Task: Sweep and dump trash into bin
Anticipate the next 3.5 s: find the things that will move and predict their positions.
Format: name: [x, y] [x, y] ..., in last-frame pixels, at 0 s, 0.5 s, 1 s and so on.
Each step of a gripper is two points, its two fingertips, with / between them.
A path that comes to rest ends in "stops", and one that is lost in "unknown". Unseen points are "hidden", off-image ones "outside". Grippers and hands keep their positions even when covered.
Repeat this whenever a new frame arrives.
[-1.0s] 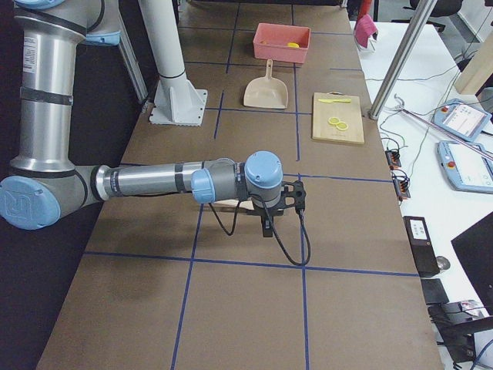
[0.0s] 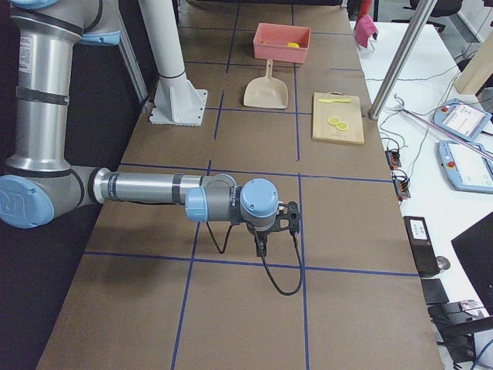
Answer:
robot's right gripper: [260, 220]/[261, 248] [258, 231]/[258, 258] [264, 234]/[264, 262] stops

